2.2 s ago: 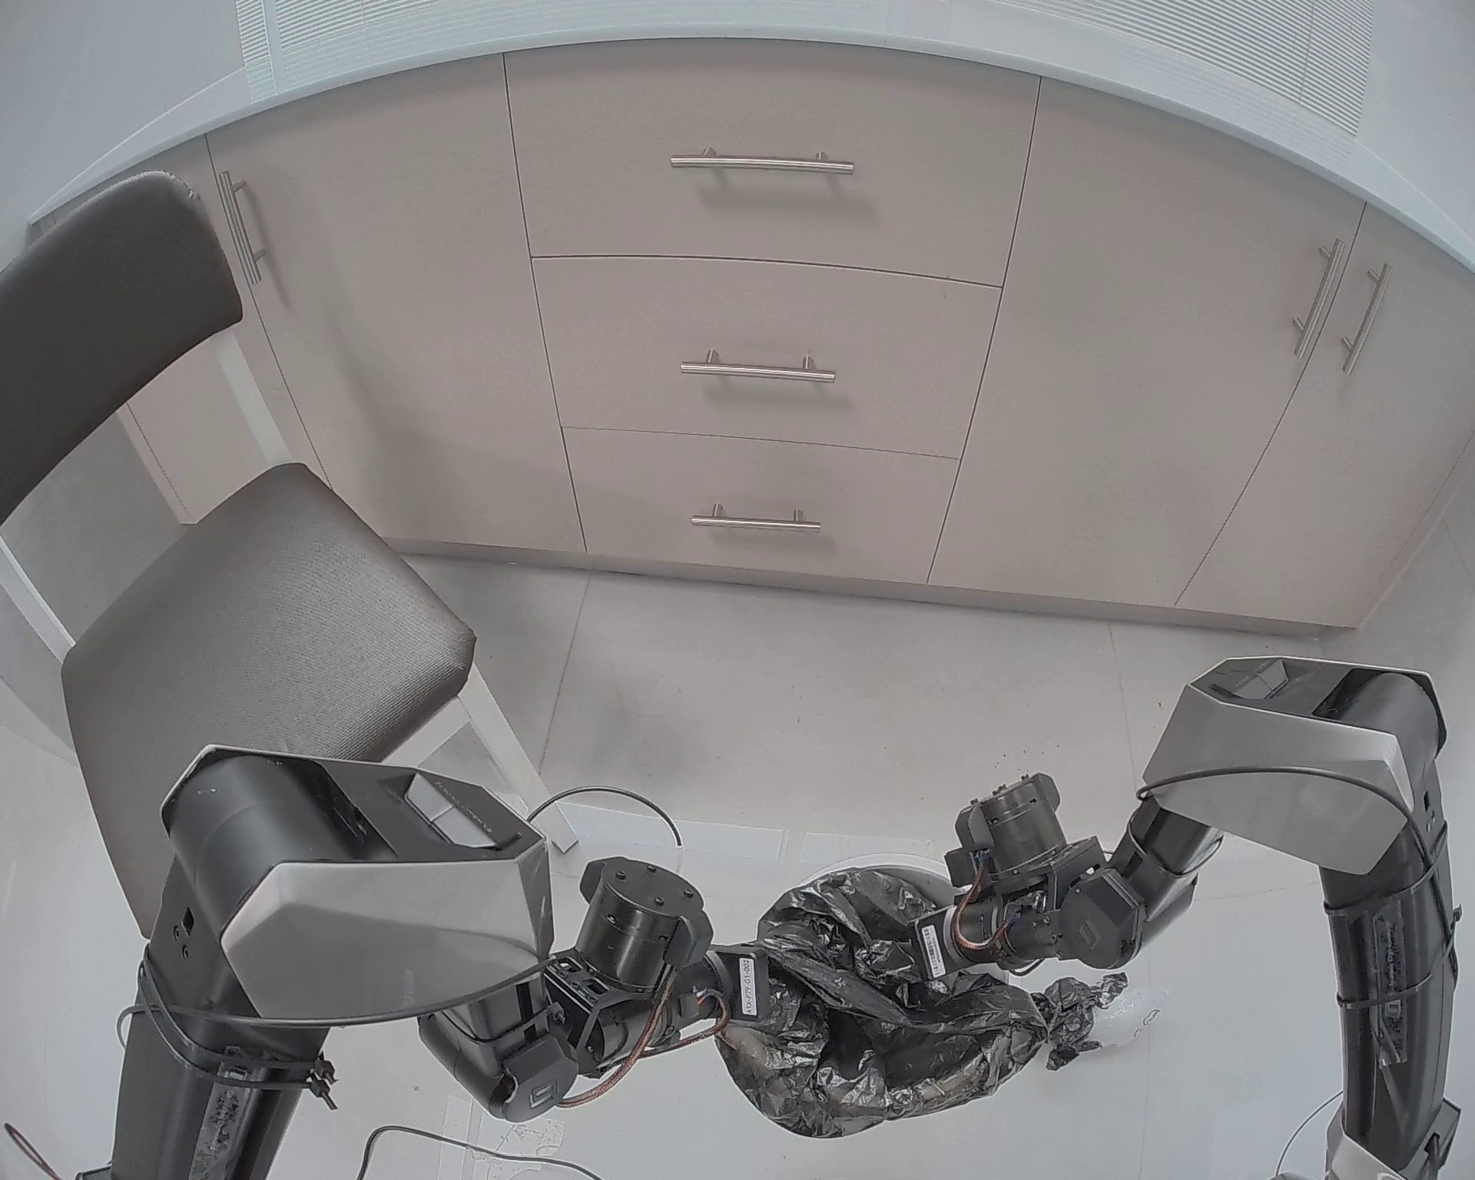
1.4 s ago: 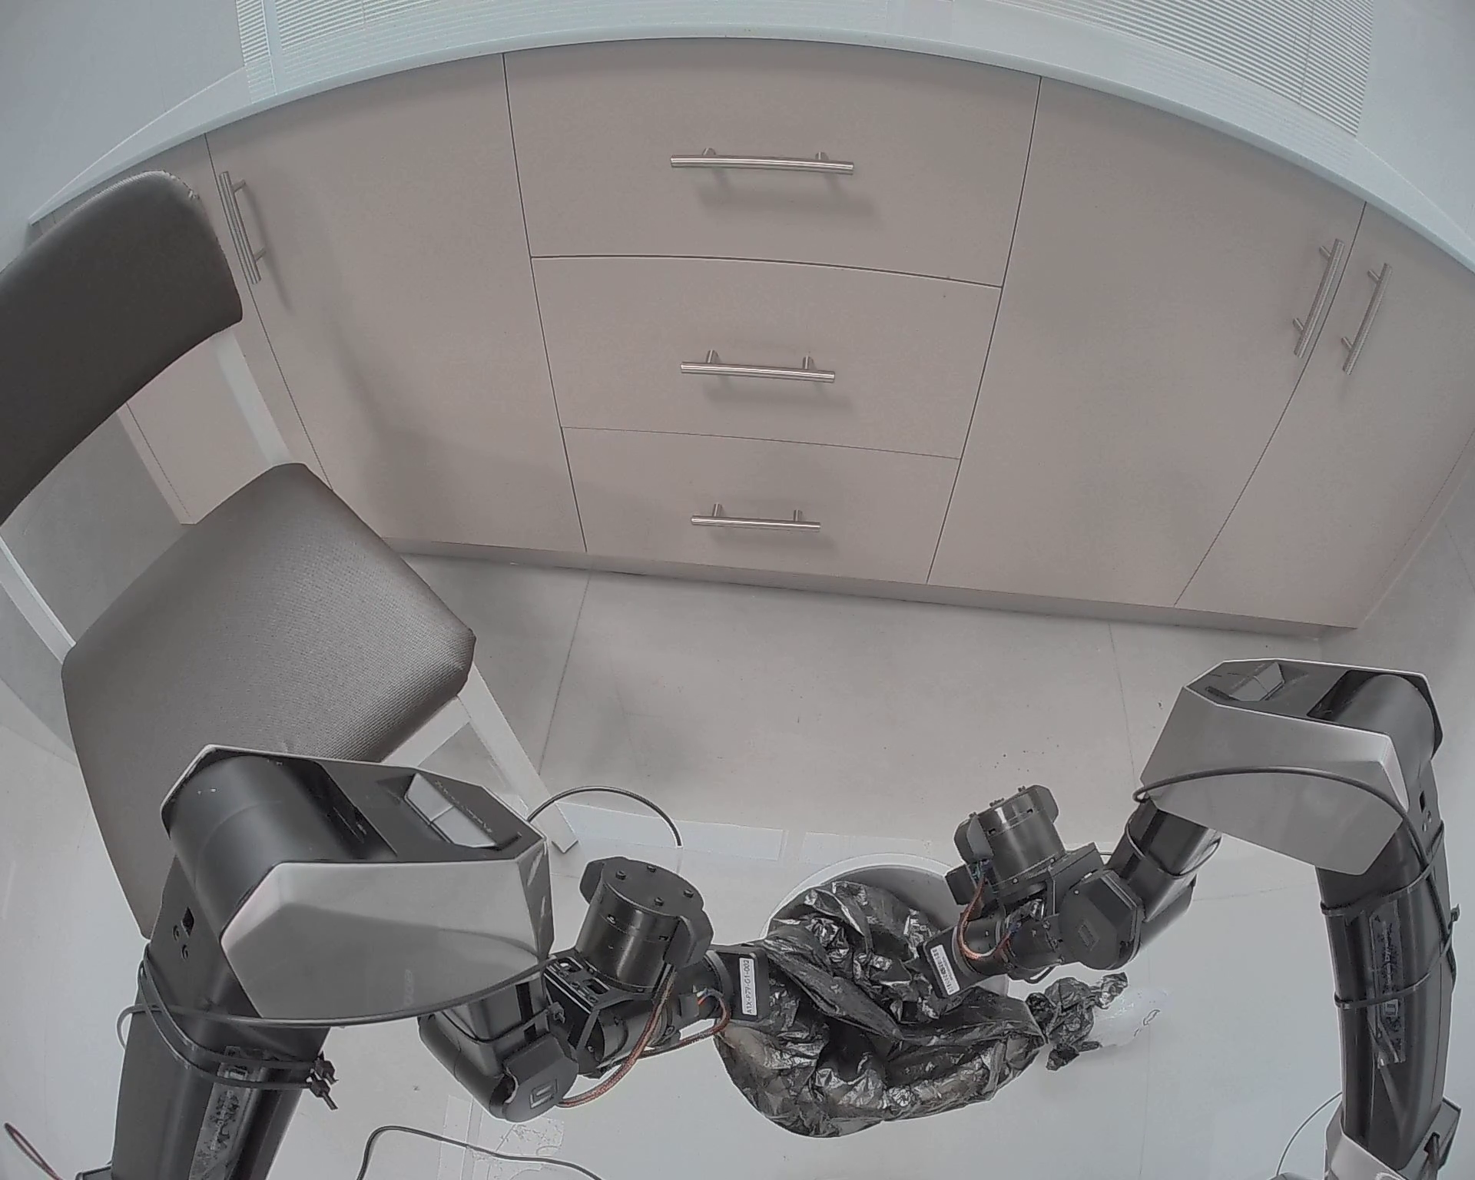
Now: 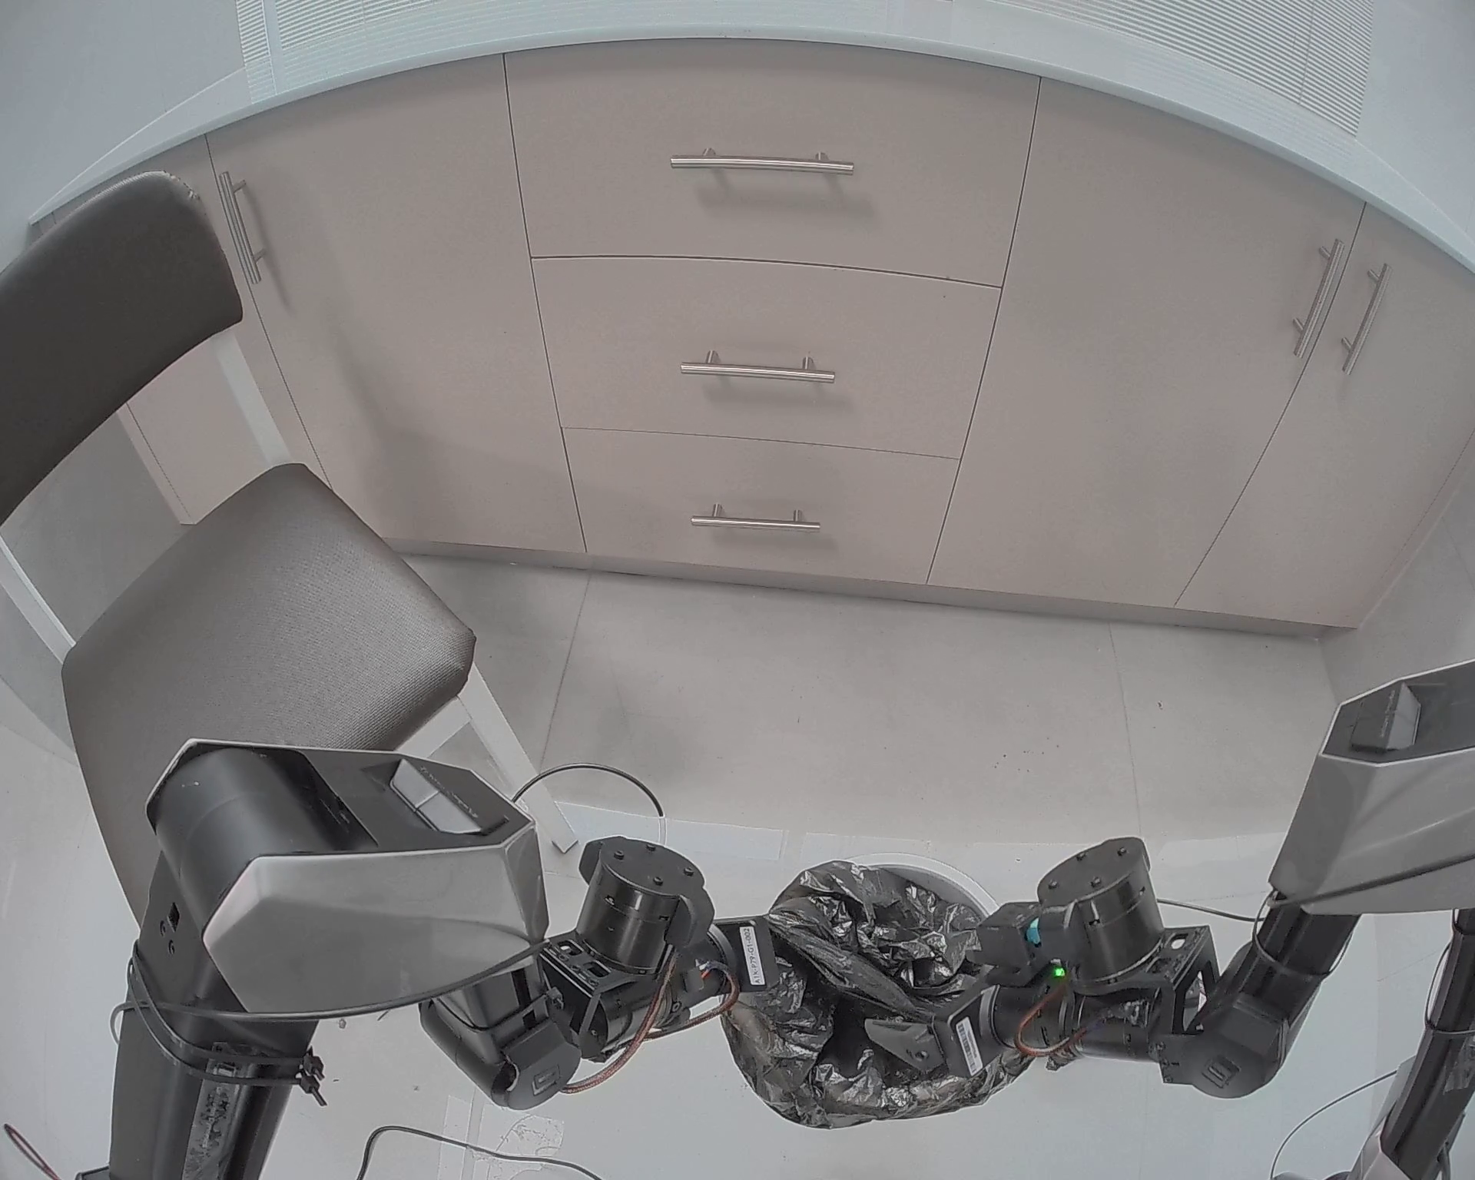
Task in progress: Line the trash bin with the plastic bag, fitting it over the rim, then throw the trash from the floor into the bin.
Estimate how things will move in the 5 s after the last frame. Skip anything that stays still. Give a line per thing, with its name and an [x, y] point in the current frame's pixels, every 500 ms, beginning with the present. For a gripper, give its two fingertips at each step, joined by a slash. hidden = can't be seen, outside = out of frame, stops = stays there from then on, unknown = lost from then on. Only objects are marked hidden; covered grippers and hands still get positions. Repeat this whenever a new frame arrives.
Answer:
black plastic bag: [871, 998] [870, 996] [870, 995] [869, 993] [871, 990] [875, 985] [880, 973] [883, 966] stops
robot's left gripper: [762, 926]/[767, 925] [770, 908]/[774, 908] [770, 906]/[775, 905] [771, 901]/[776, 900] [779, 890]/[783, 889] [796, 889]/[800, 888] [783, 854]/[788, 854] [786, 851]/[790, 851] [803, 836]/[807, 836] [798, 852]/[802, 853] [796, 850]/[800, 850]
robot's right gripper: [874, 1019]/[969, 951] [866, 1064]/[954, 993] [873, 1047]/[960, 985] [920, 1009]/[933, 1000] [942, 971]/[947, 969] [957, 933]/[961, 931] [974, 879]/[978, 877] [990, 864]/[995, 862] [989, 857]/[993, 855] [987, 849]/[991, 848] [1002, 857]/[1006, 856]

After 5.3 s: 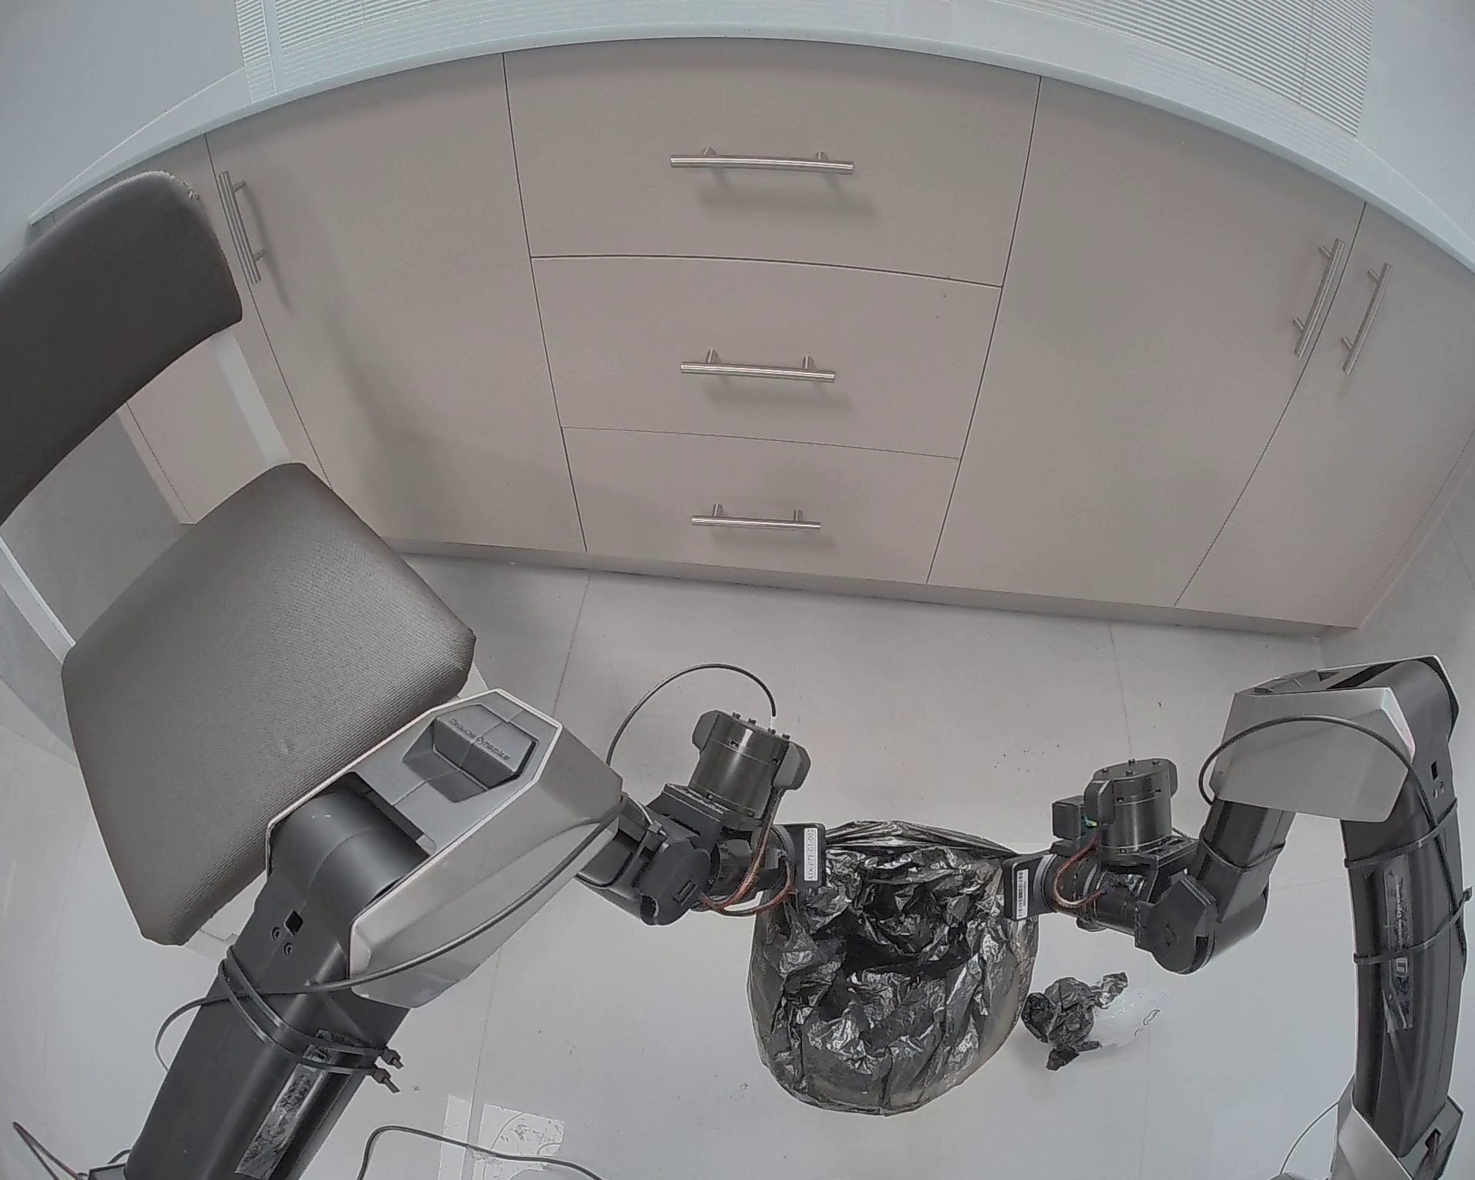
robot's left gripper: [792, 853]/[796, 852] [794, 849]/[798, 849] [795, 847]/[799, 847] [795, 842]/[800, 842] [752, 838]/[841, 828] [746, 838]/[847, 827] [746, 836]/[847, 825] [736, 838]/[837, 826] [738, 832]/[839, 818] [723, 841]/[824, 835] [655, 935]/[756, 933]
robot's right gripper: [1007, 858]/[1011, 856] [989, 861]/[1031, 850] [957, 849]/[1041, 827] [936, 852]/[1021, 825] [935, 848]/[1021, 822] [921, 852]/[1007, 826] [929, 844]/[1013, 828] [923, 850]/[1006, 834] [924, 832]/[999, 822] [927, 817]/[1001, 809] [930, 812]/[1004, 805]

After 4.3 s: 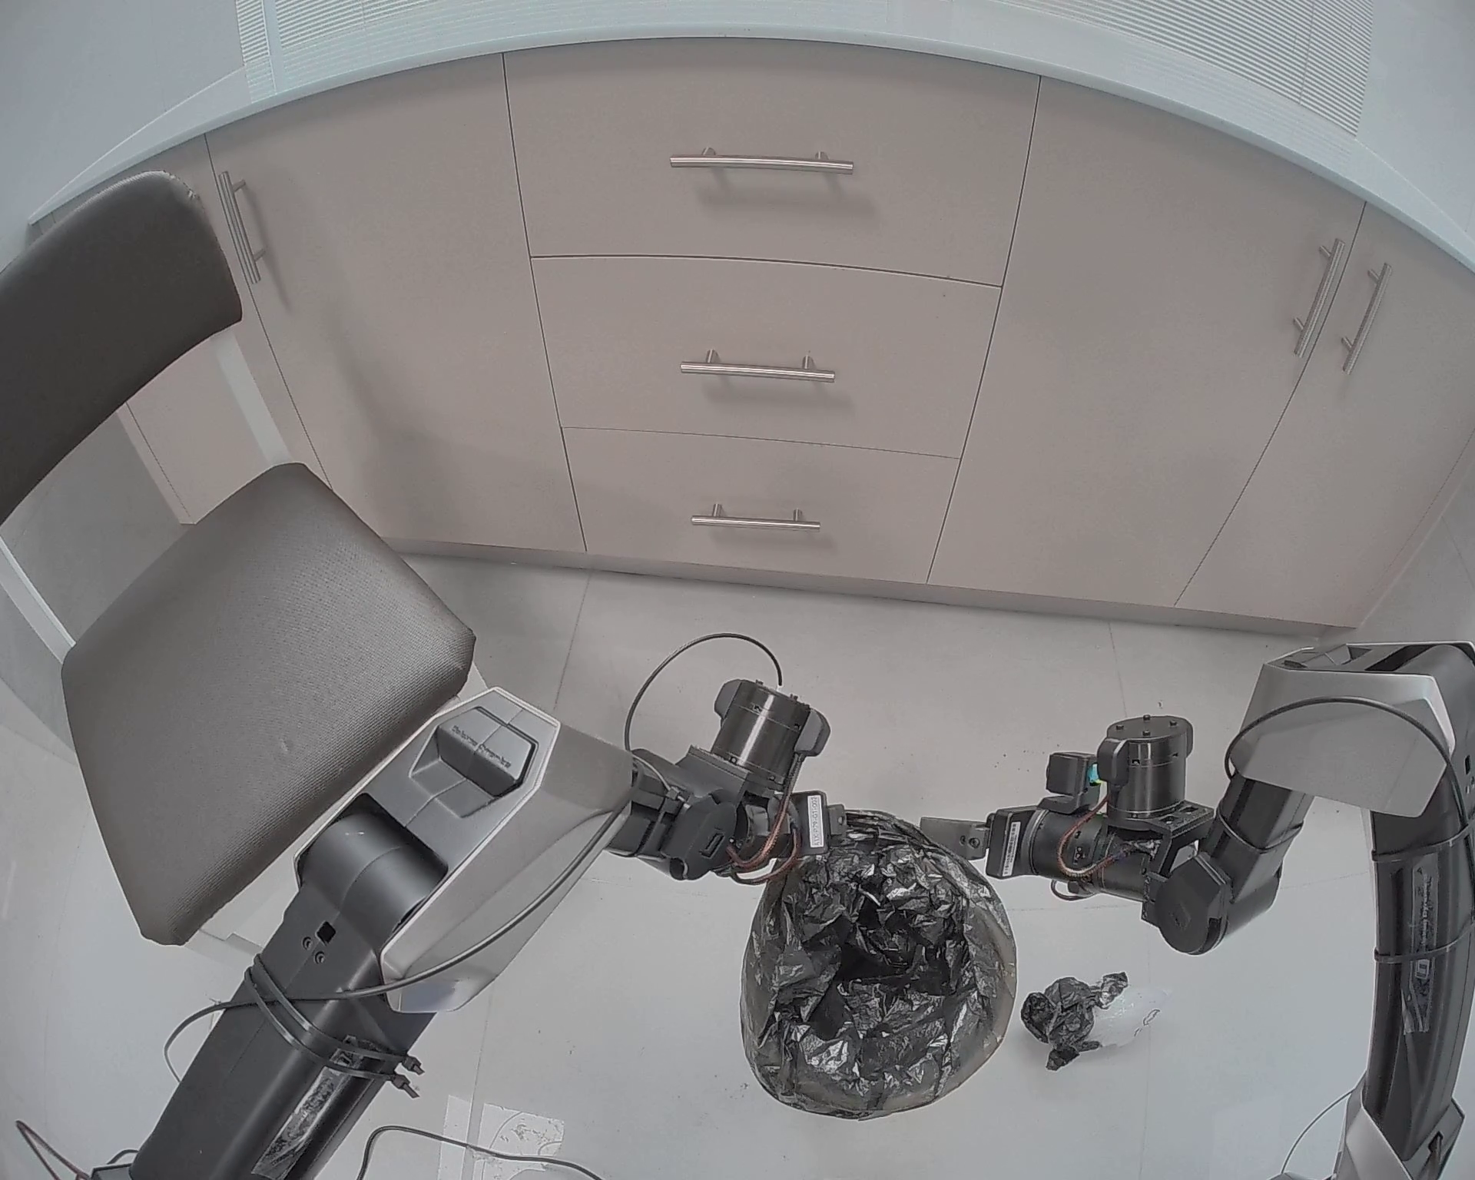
robot's left gripper: [737, 831]/[838, 822] [669, 910]/[771, 909] [659, 939]/[760, 931] [699, 925]/[805, 901] [711, 925]/[820, 901] [695, 905]/[802, 879] [732, 910]/[844, 886] [750, 917]/[863, 896] [737, 935]/[849, 928] [722, 967]/[832, 969] [786, 902]/[918, 889]
robot's right gripper: [926, 820]/[1000, 812] [928, 814]/[1002, 806] [930, 815]/[1004, 808] [918, 851]/[994, 836] [925, 887]/[1007, 868] [936, 892]/[1022, 874] [947, 895]/[1035, 880] [931, 891]/[1018, 877] [906, 857]/[985, 842] [917, 841]/[994, 834] [988, 806]/[1065, 814]

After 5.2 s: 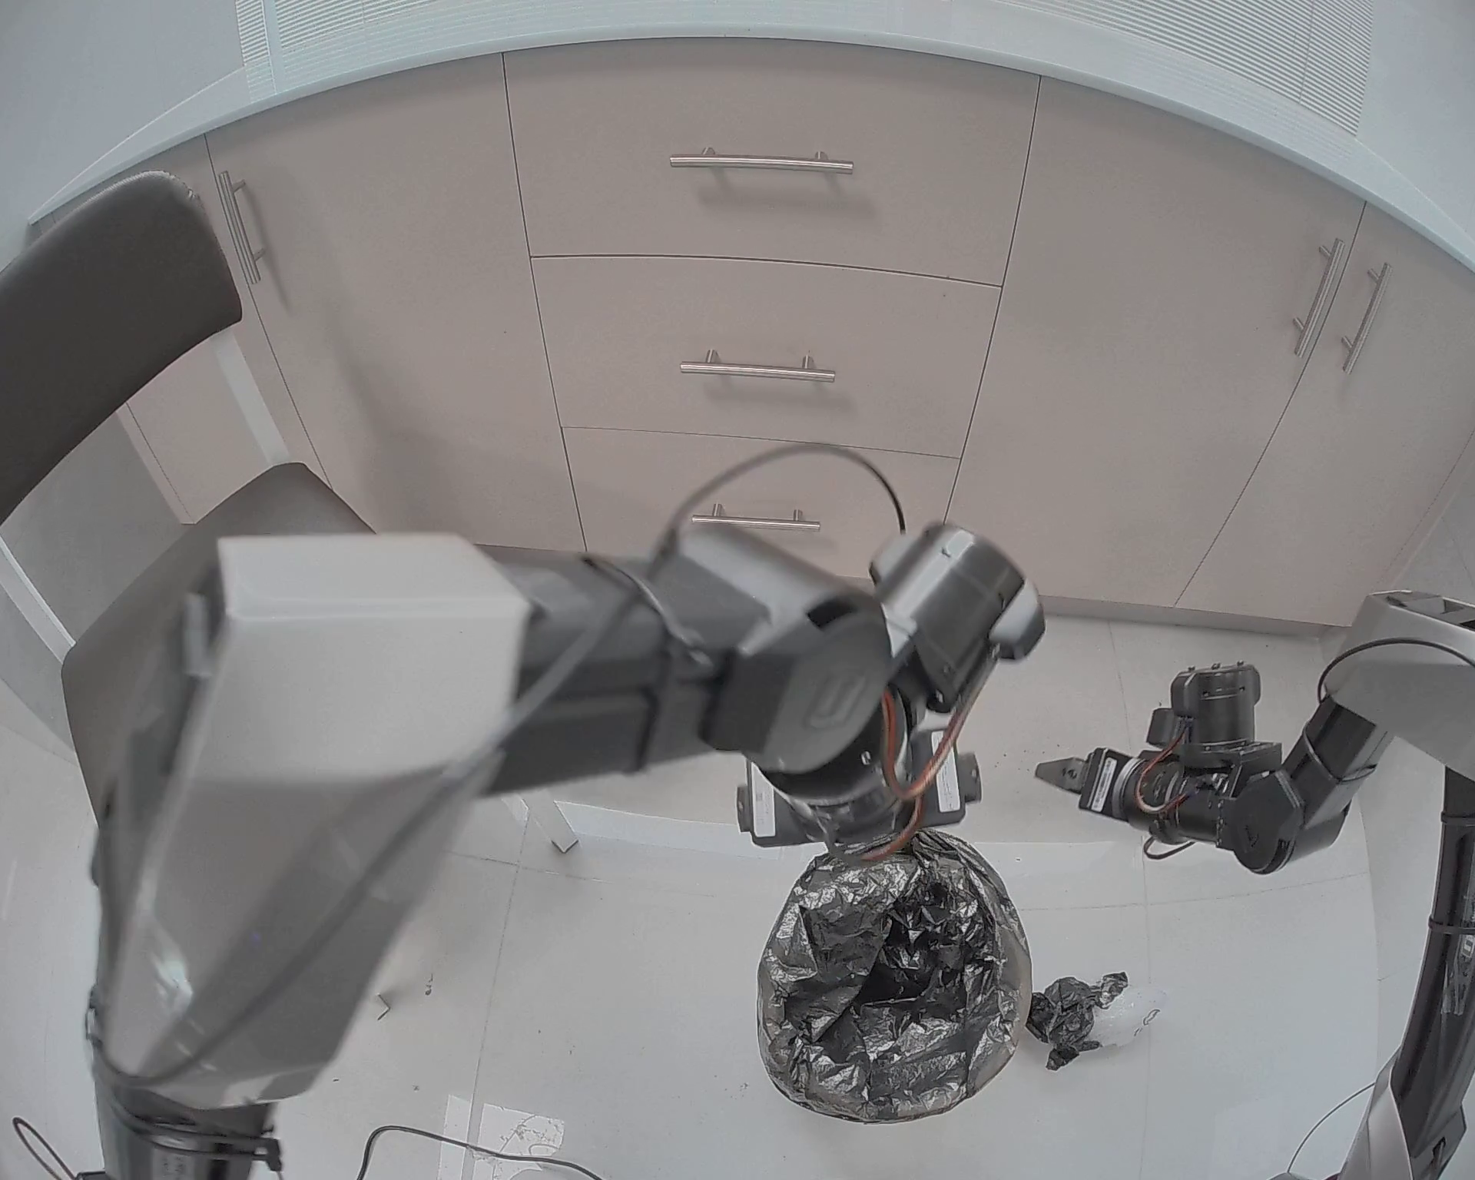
robot's left gripper: [793, 821]/[945, 800] [320, 492]/[532, 415] outside outside [21, 1057]/[65, 1036] [31, 1068]/[79, 1048] [33, 1069]/[81, 1049] [33, 1069]/[81, 1049] stops
robot's right gripper: [1043, 767]/[1118, 791] [1100, 637]/[1169, 694] [1065, 741]/[1137, 781] [1063, 915]/[1140, 916] [1057, 967]/[1122, 938] [1041, 1001]/[1100, 964] [1030, 1019]/[1087, 978] [1054, 1041]/[1109, 992] [1040, 996]/[1098, 945] [1054, 1030]/[1109, 977] [1052, 1032]/[1106, 979]

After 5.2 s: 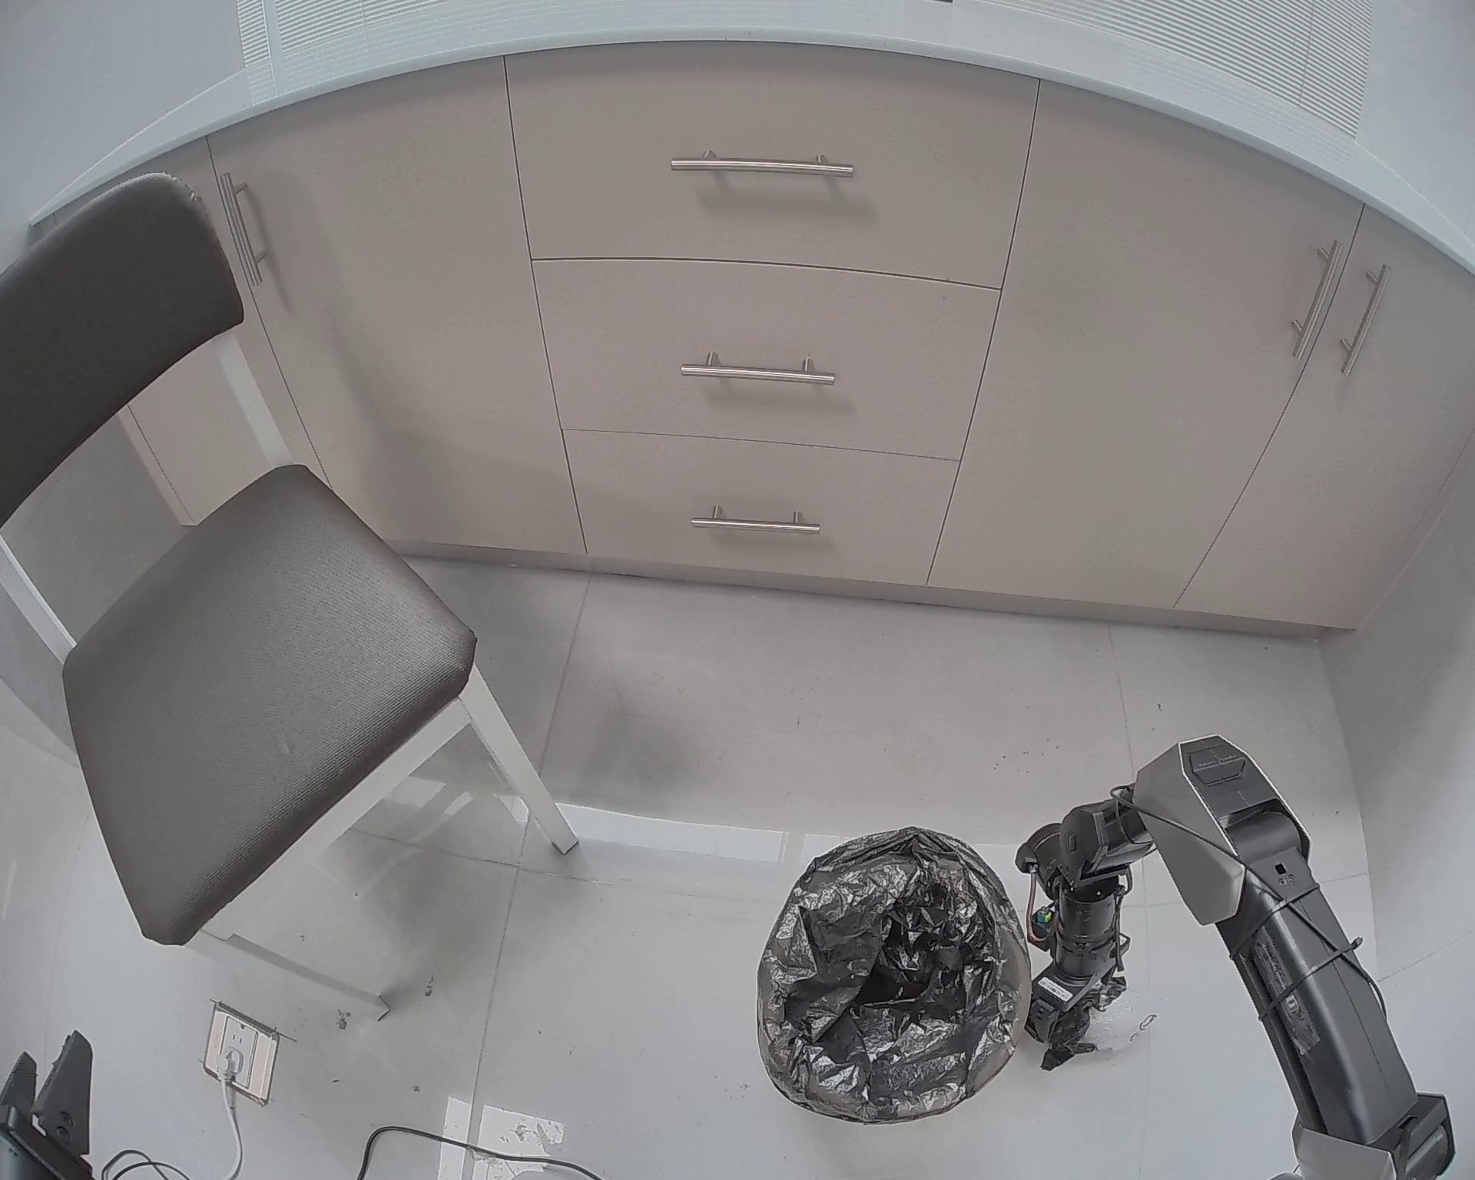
robot's right gripper: [1050, 1032]/[1105, 979] [1074, 1011]/[1083, 1002] [1102, 1038]/[1104, 1035] [1095, 1045]/[1152, 1000] [1102, 1002]/[1165, 977] [1122, 989]/[1181, 968] [1113, 979]/[1171, 956] [1121, 985]/[1170, 946] [1117, 1013]/[1144, 966] [1084, 1023]/[1092, 966] [1072, 1019]/[1080, 959]

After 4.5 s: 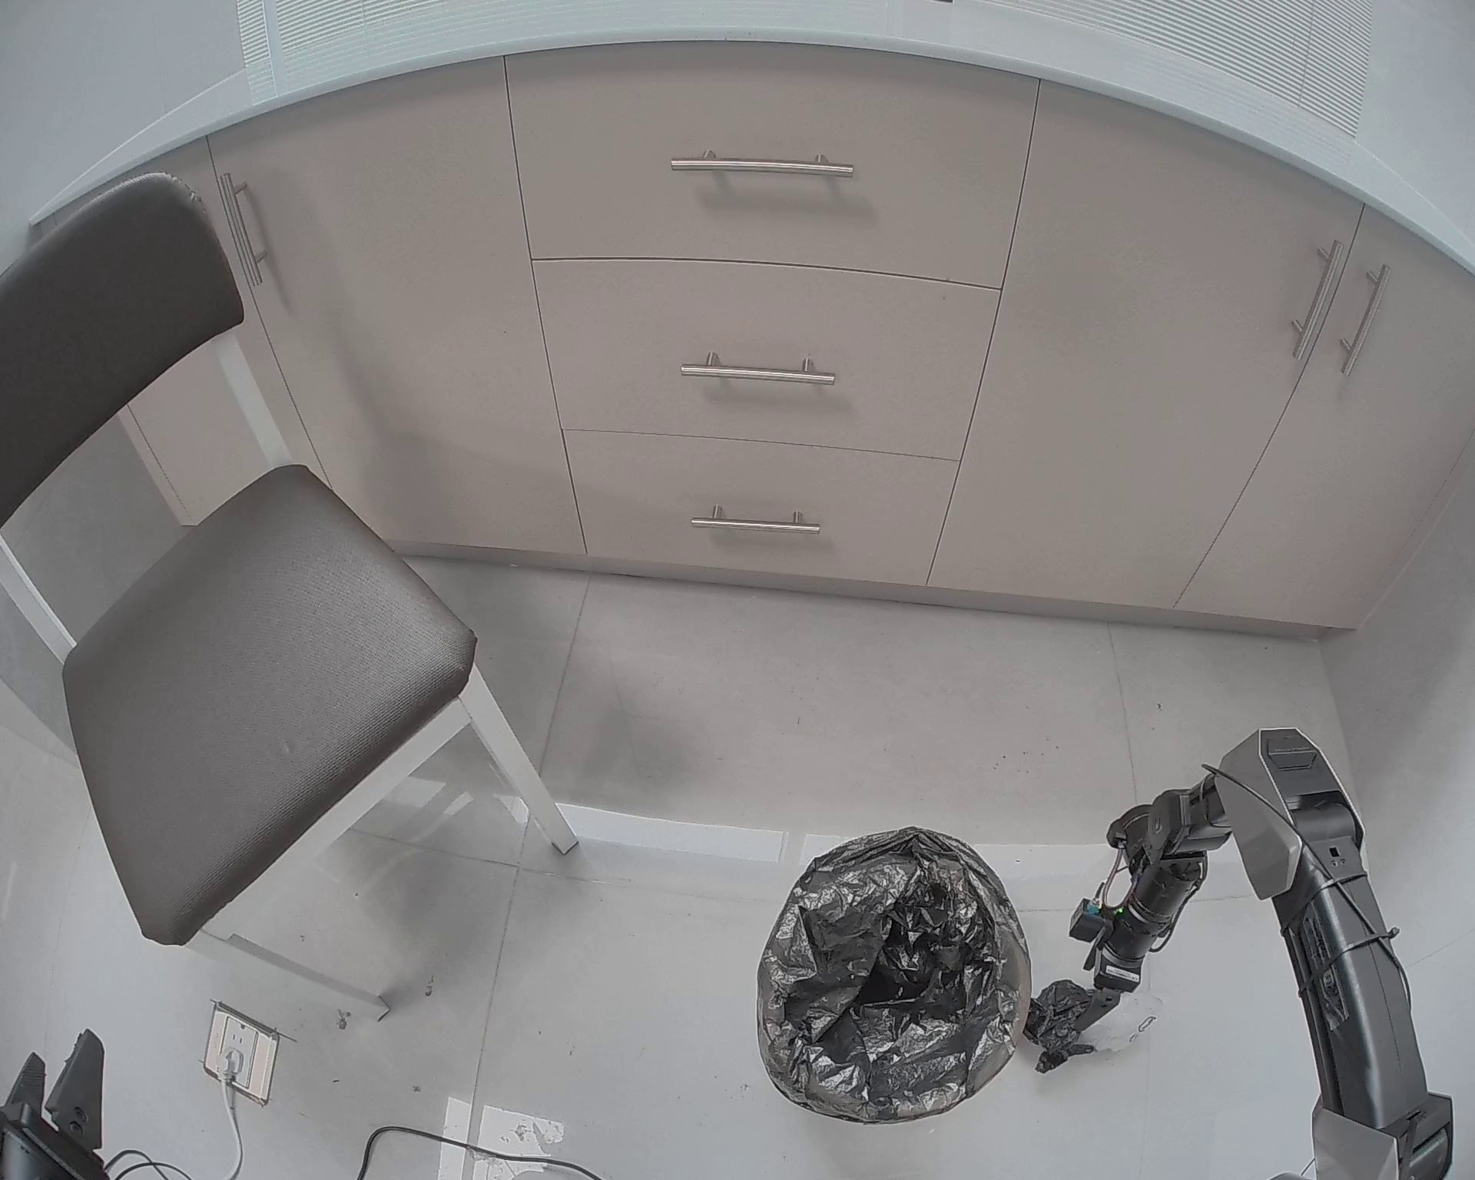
black plastic bag: [892, 975] [892, 975] [892, 967] [891, 950] stops
round trash bin: [892, 977] [892, 977] [892, 969] [891, 953] stops
crumpled black and white plastic trash: [1083, 1021] [1083, 1020] [1082, 1013] [1080, 999] [1080, 985] [1079, 971] [1079, 966] [1077, 968] [1072, 967] [1065, 962] [1060, 959]
robot's right gripper: [1084, 1023]/[1092, 966] [1072, 1019]/[1080, 959] [1073, 1016]/[1082, 956] [1075, 1015]/[1084, 955] [1063, 967]/[1078, 901] [1057, 959]/[1069, 907] [1063, 935]/[1064, 932] [1071, 969]/[1072, 966] [1080, 918]/[1081, 915] [1116, 893]/[1117, 890] [1104, 926]/[1107, 925]

